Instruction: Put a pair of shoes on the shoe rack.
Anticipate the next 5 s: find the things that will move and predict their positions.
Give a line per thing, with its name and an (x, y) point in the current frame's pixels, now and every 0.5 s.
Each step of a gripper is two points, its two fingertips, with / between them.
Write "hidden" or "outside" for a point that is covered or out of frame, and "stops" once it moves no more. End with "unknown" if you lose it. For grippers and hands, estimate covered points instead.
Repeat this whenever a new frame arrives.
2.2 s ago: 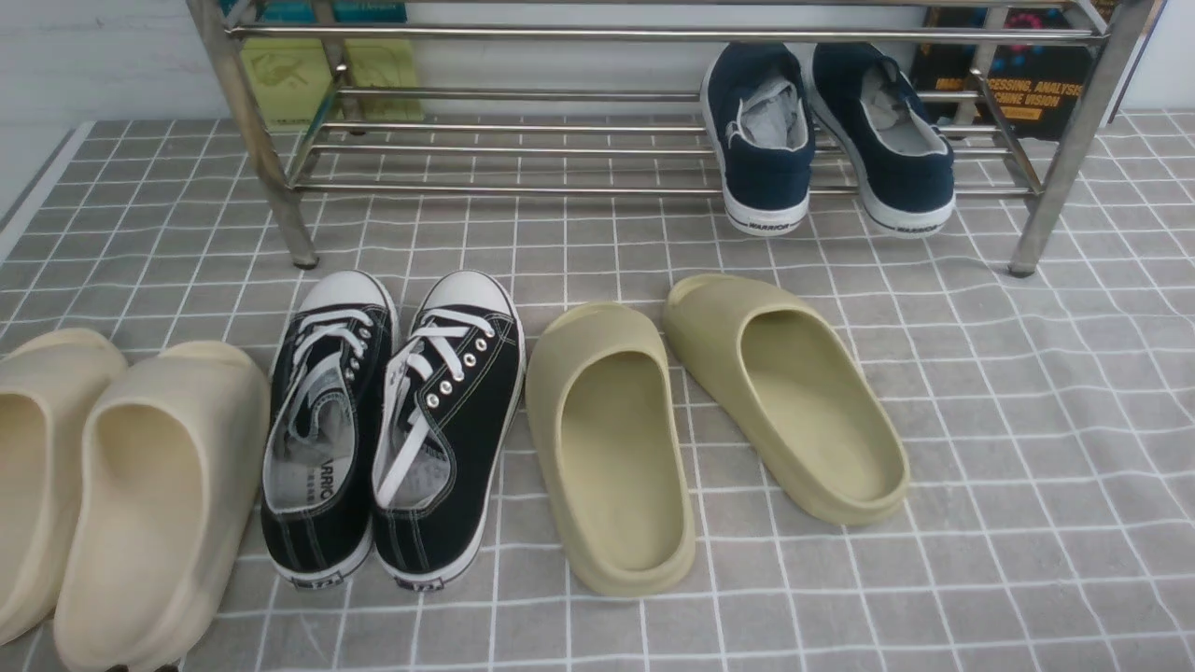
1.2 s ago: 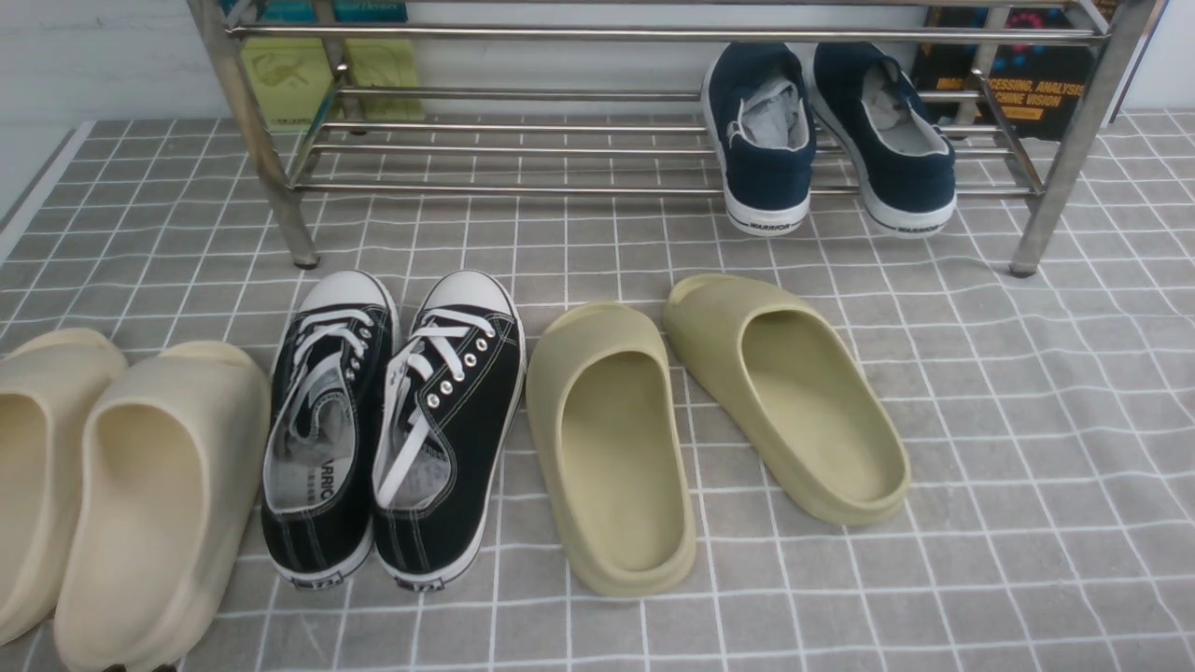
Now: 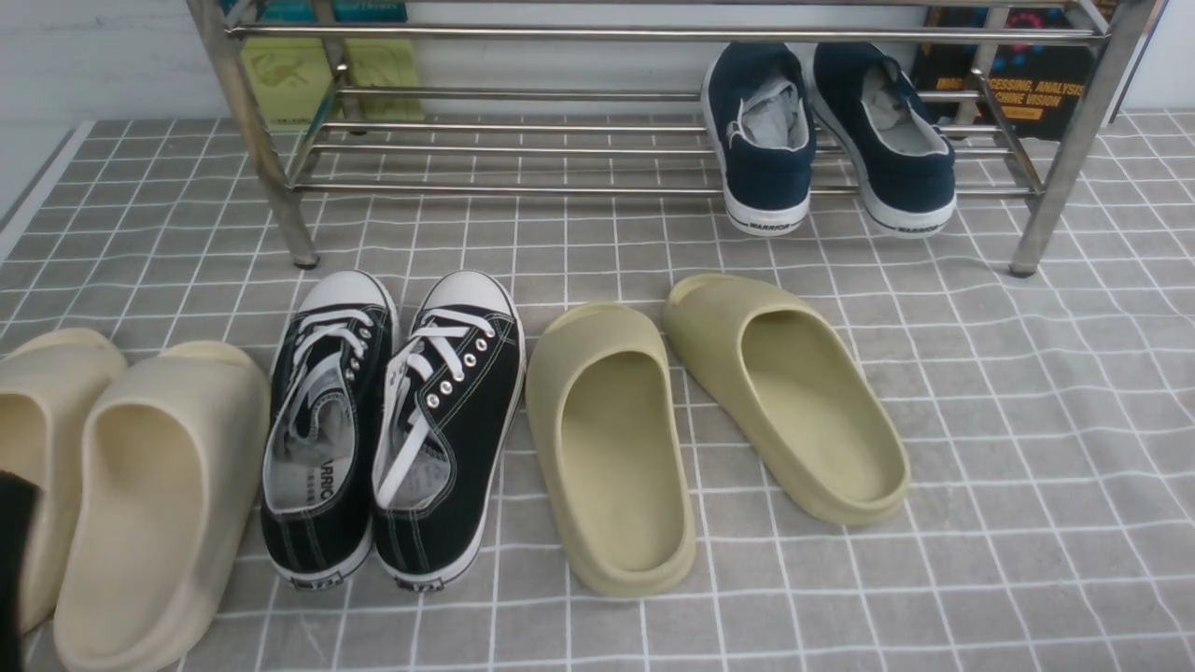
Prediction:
black canvas sneaker: (329, 429) (329, 429) (329, 429) (325, 430) (305, 396) (317, 230) (391, 171) (413, 151) (416, 153) (416, 148) (416, 142)
robot's left gripper: outside/(6, 500) outside (201, 372)/(203, 372) (234, 430)/(301, 417) (216, 379)/(216, 379) (276, 224)/(276, 224) (366, 107)/(366, 107) (353, 91)/(401, 83) (332, 241)/(391, 232) (420, 204)/(420, 204) (405, 246)/(405, 246)

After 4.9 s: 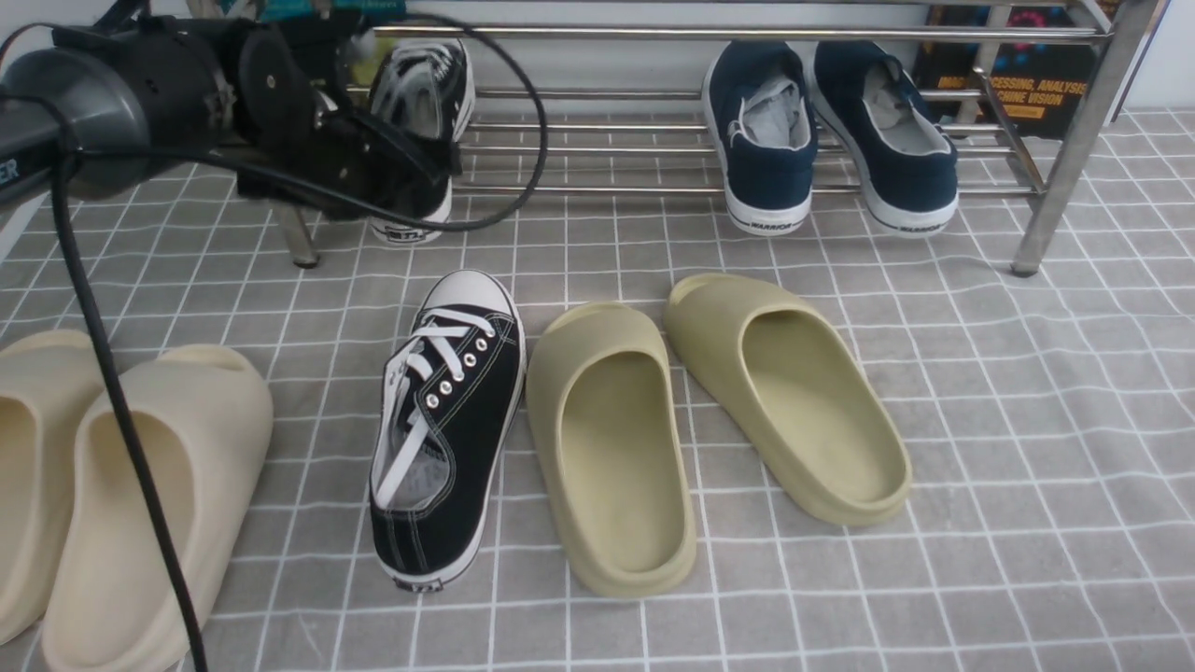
black canvas sneaker: (446, 431) (446, 431) (452, 403) (472, 259) (492, 218) (512, 177) (528, 144) stops
robot's left gripper: (412, 197)/(412, 197) (351, 399)/(415, 386) (403, 431)/(403, 431) (443, 239)/(443, 238) (512, 135)/(512, 135) (495, 110)/(523, 96) (467, 74)/(467, 74) outside outside (68, 560)/(69, 560) (131, 670)/(131, 670)

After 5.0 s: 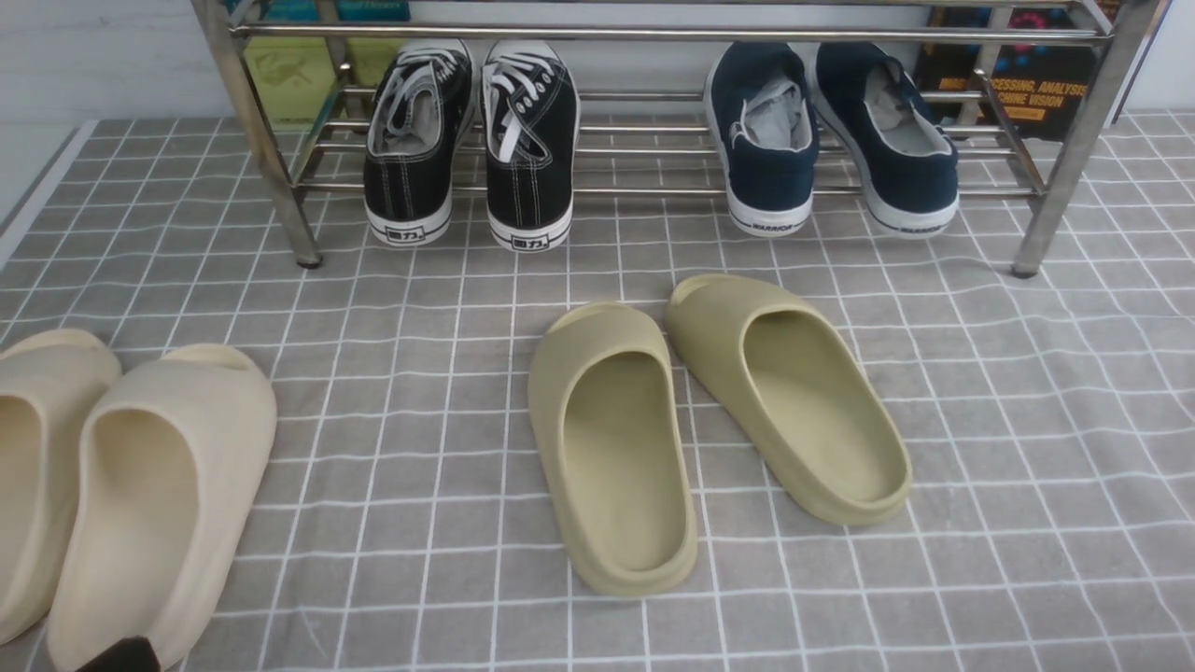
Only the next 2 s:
robot's left gripper: (131, 670)/(131, 670) outside stops

